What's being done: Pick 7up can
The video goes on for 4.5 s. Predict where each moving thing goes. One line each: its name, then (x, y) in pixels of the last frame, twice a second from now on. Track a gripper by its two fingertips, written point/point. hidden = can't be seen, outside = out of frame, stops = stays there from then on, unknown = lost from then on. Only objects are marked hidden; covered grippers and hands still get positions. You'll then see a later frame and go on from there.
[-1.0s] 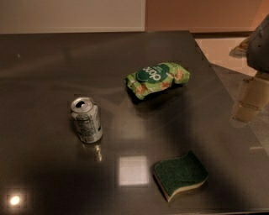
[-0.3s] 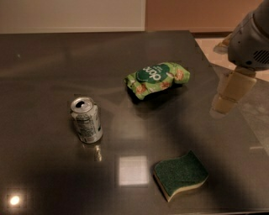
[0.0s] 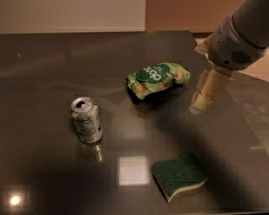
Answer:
silver 7up can: (87, 120) (87, 120) (87, 120) (87, 120) (87, 120) (87, 120) (87, 120) (87, 116) (91, 107) (95, 97)
robot gripper: (194, 111)/(196, 50) (163, 112)/(166, 50) (137, 118)/(137, 54) (115, 129)/(113, 65) (98, 137)/(95, 74) (92, 140)/(87, 83) (88, 137)/(83, 90) (85, 123)/(83, 98) (90, 113)/(87, 88) (95, 102)/(92, 76)

